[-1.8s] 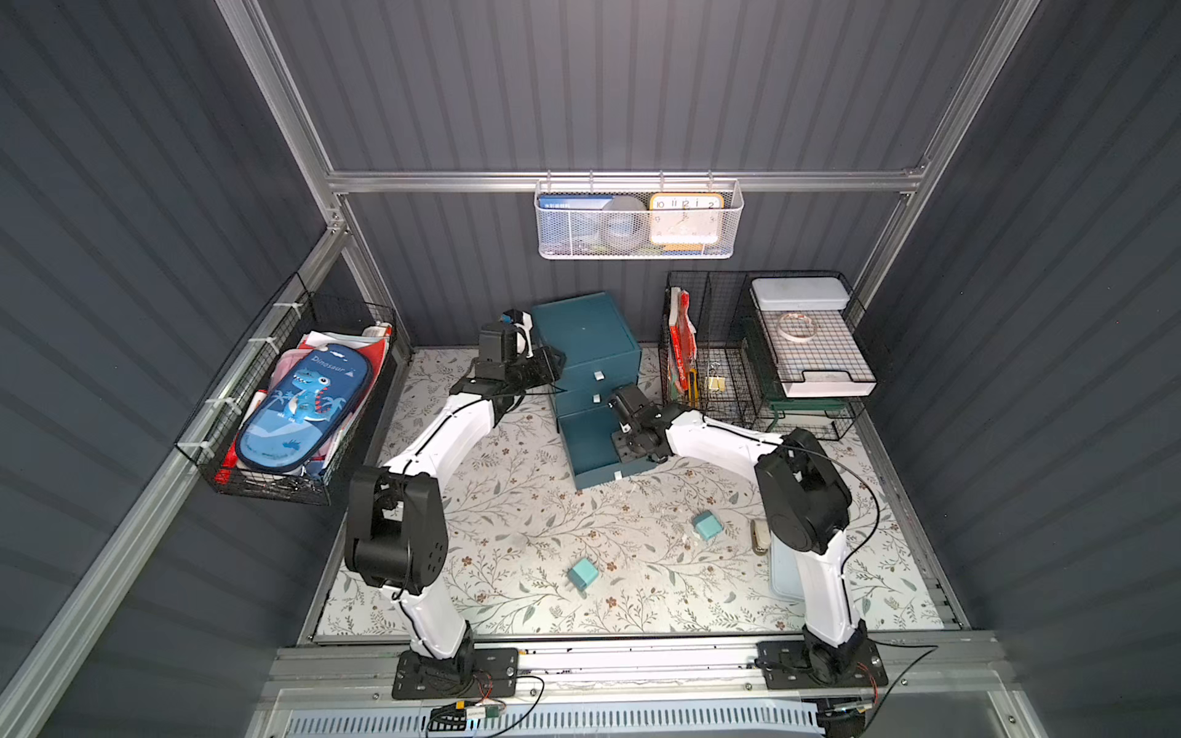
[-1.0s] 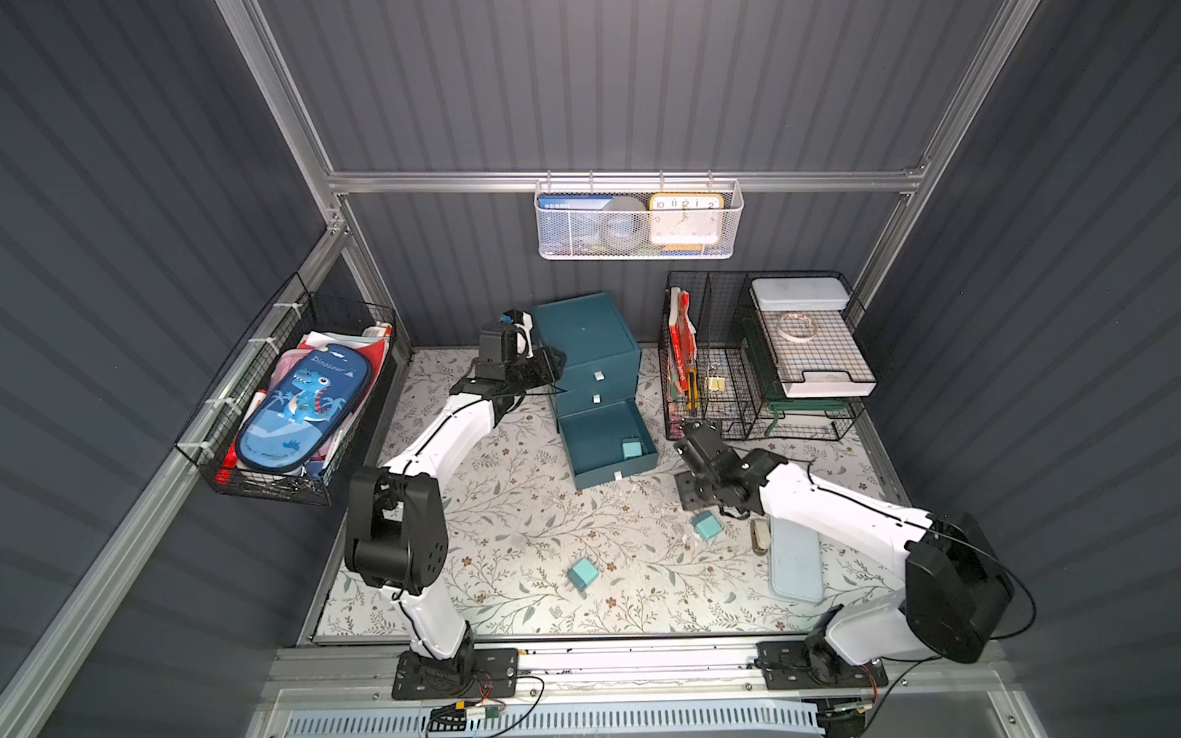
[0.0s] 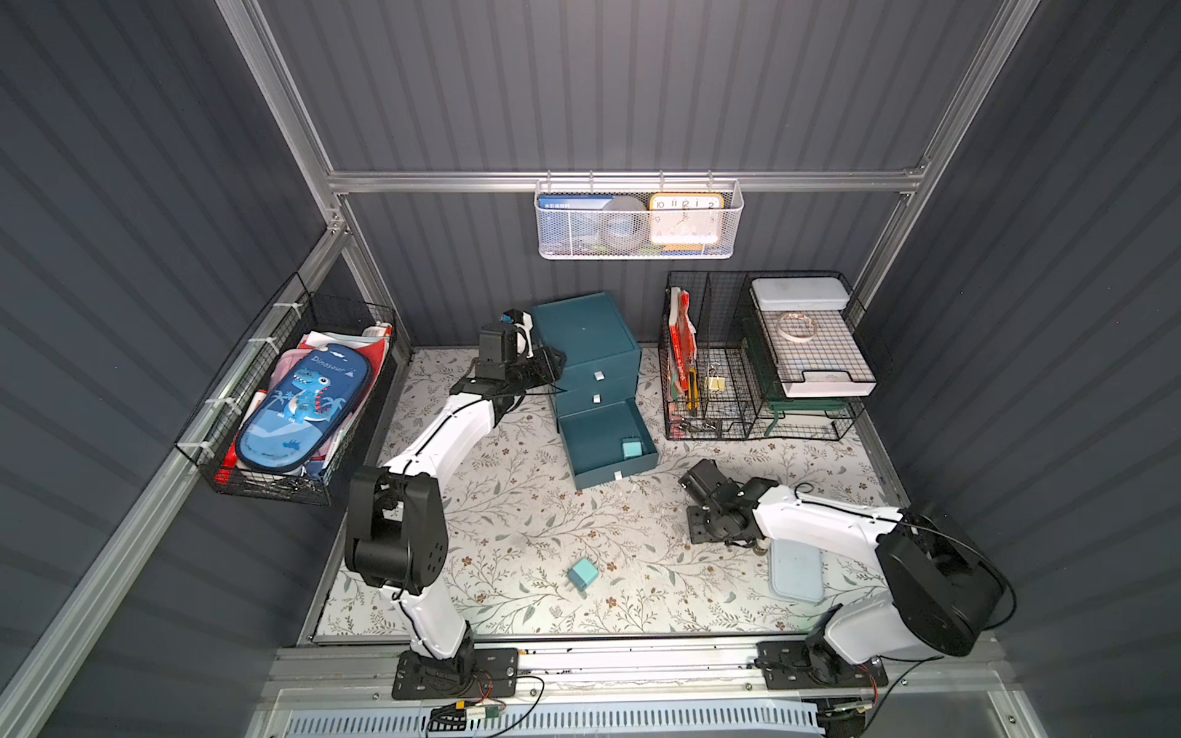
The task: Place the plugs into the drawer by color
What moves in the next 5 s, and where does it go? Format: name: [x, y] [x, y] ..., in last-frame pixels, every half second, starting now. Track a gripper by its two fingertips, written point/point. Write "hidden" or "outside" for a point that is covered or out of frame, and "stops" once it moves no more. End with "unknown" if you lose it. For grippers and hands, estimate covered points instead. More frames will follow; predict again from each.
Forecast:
right gripper: [696, 541]/[694, 511] [693, 536]/[691, 508] [691, 526]/[689, 500] [655, 495]/[653, 472] [611, 459]/[609, 439] [606, 464]/[608, 447] [603, 463]/[622, 456] [598, 509]/[615, 498] [592, 555]/[608, 541] [587, 601]/[602, 583] [574, 576]/[592, 561]

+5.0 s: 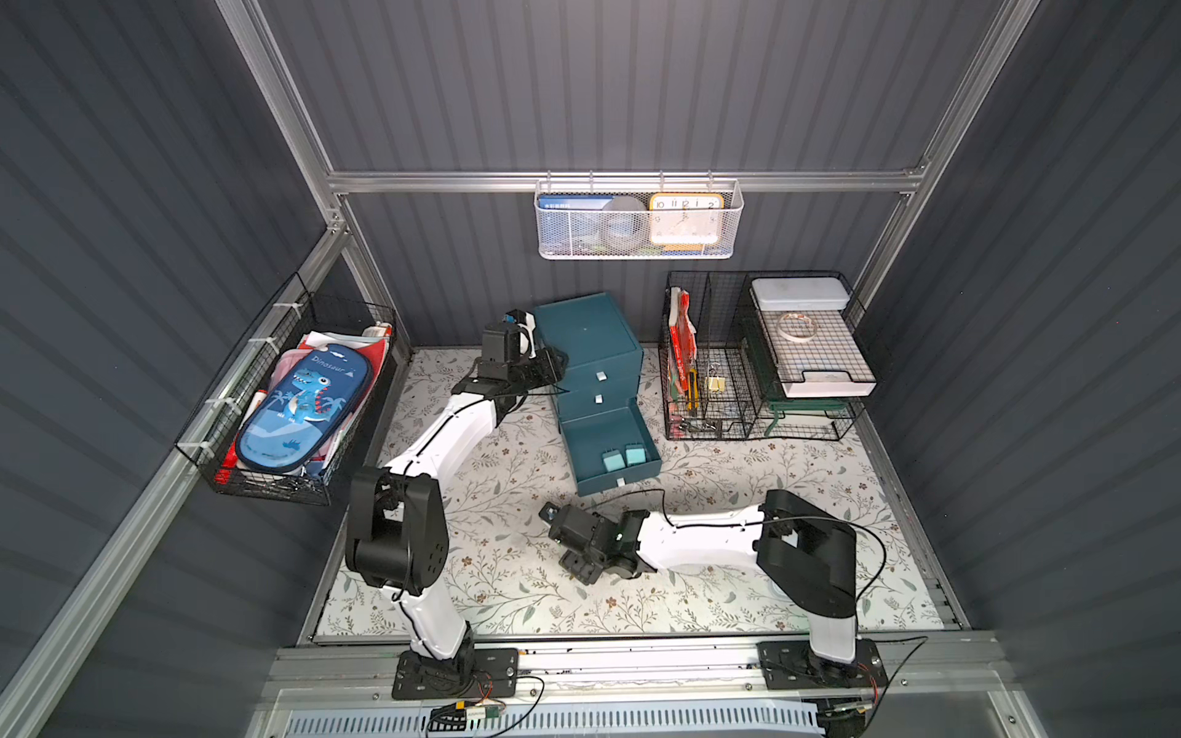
right gripper: [574, 576]/[592, 561] [568, 561]/[592, 542] [568, 553]/[598, 538] [574, 559]/[600, 544] [578, 562]/[598, 549] [586, 524]/[604, 514] [588, 485]/[607, 479] [584, 468]/[603, 462] stops

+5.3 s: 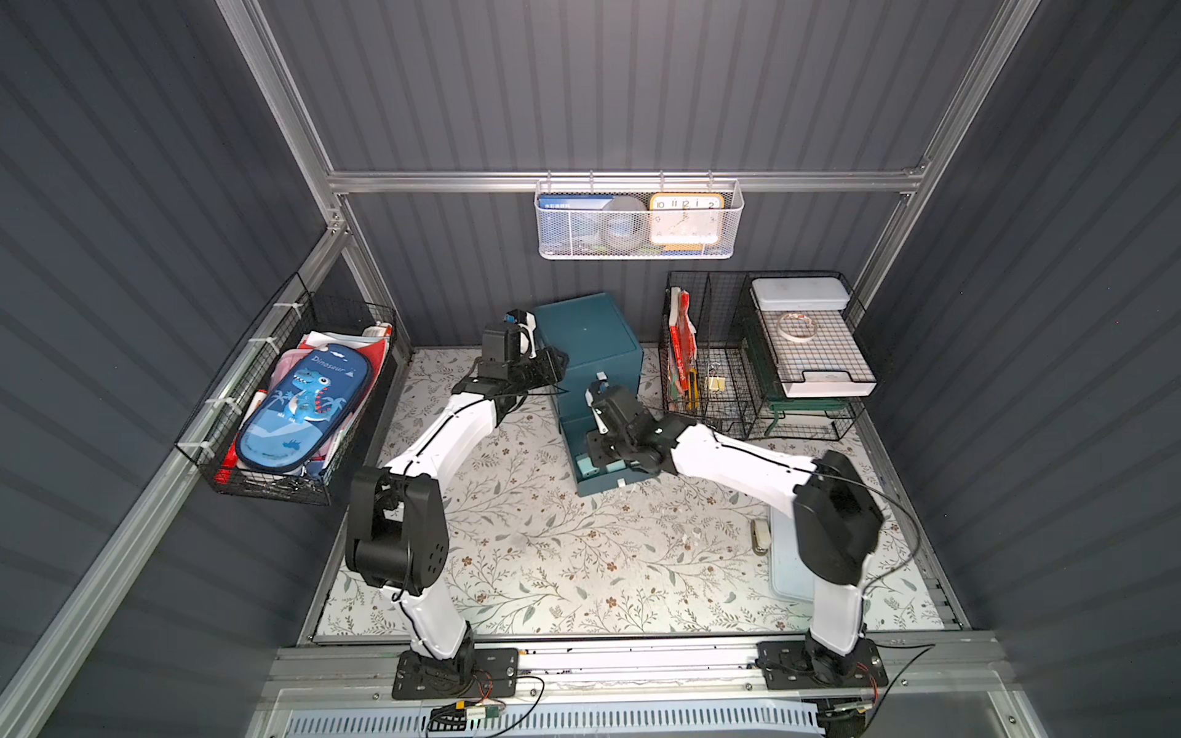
teal drawer: [609, 450] [609, 452] [608, 453] [605, 445] [602, 432] [602, 424] stops
turquoise plug: hidden [635, 456] [634, 457] [628, 446] [622, 426] hidden hidden hidden hidden hidden hidden
turquoise plug: [614, 461] [614, 461] [613, 462] [606, 450] [601, 428] hidden hidden hidden hidden hidden hidden
turquoise plug: [587, 465] [588, 465] [587, 465] [581, 450] [576, 428] hidden hidden hidden hidden hidden hidden
right gripper: [592, 461]/[614, 454] [620, 504]/[626, 484] [623, 516]/[624, 493] [609, 498]/[612, 475] [600, 470]/[605, 450] [595, 455]/[603, 436] [593, 448]/[602, 431] [591, 442]/[600, 427] [595, 444]/[605, 428] [615, 448]/[612, 428] [633, 394]/[627, 376]

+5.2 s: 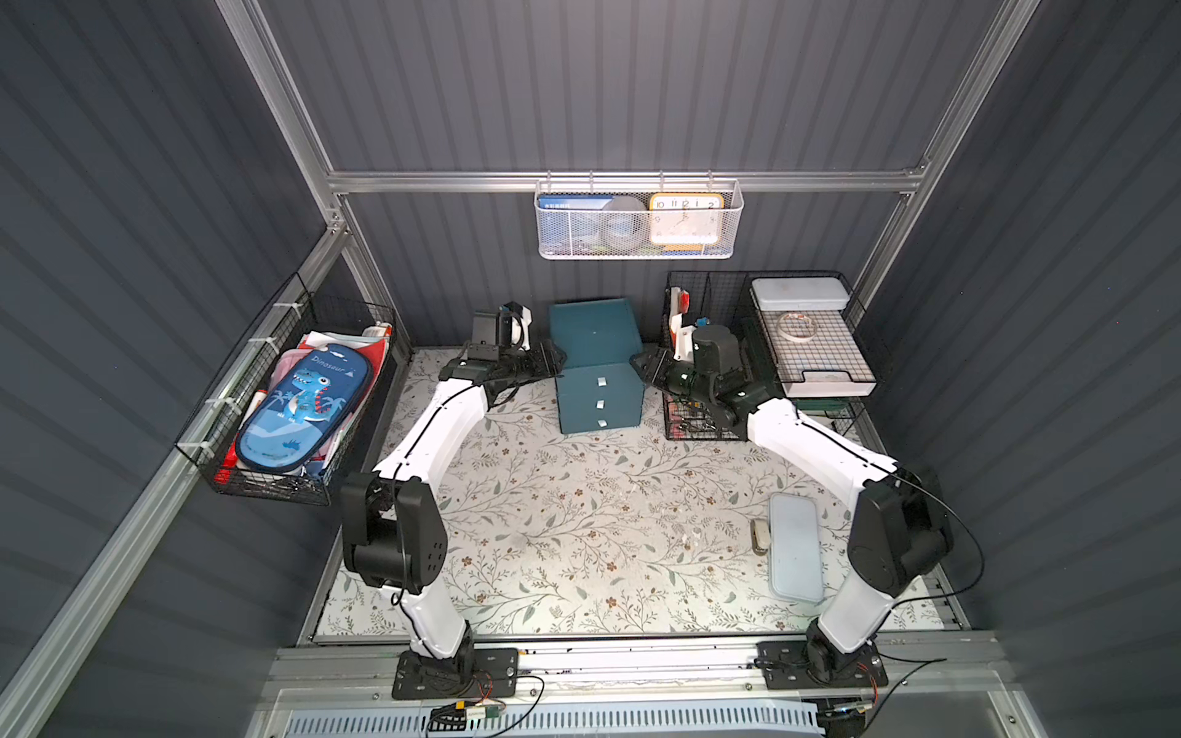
left gripper: [563, 363]/[559, 351] [567, 363]/[563, 351] [568, 356]/[565, 343] [568, 354]/[565, 341] [565, 354]/[561, 341] [522, 400]/[517, 365] [517, 449]/[453, 455] [513, 438]/[450, 442] stops
right gripper: [638, 373]/[633, 356] [648, 371]/[644, 356] [642, 363]/[638, 351] [638, 365]/[633, 352] [637, 369]/[631, 356] [720, 435]/[710, 399] [741, 465]/[806, 461] [755, 457]/[817, 462] [758, 445]/[817, 450] stops

